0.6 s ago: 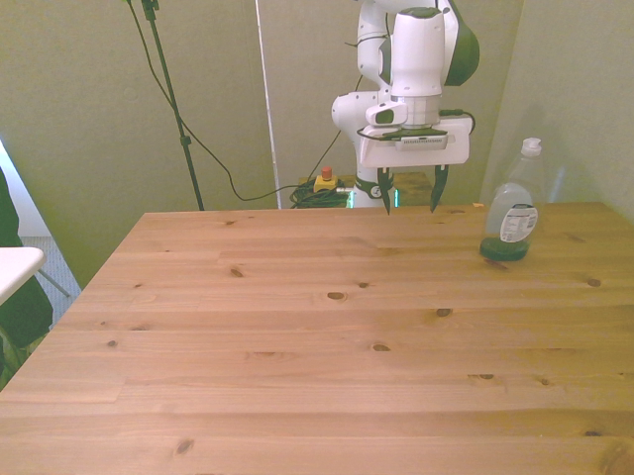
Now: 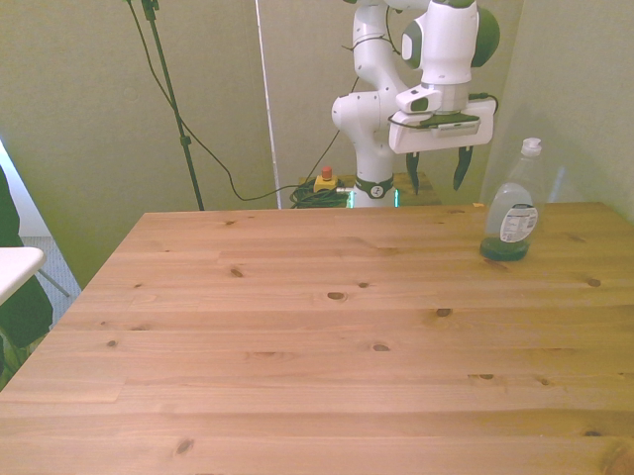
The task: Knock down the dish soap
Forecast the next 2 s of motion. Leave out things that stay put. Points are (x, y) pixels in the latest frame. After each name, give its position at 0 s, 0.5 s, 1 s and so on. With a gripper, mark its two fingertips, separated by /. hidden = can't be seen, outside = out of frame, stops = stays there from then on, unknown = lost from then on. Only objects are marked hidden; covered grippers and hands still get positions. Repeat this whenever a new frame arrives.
clear dish soap bottle: (515, 205) (515, 205) (515, 205) (515, 205) (537, 237)
robot gripper: (417, 195)/(456, 191) (453, 180)/(479, 176) (477, 178)/(487, 177) (496, 175)/(499, 175) (520, 206)/(524, 206)

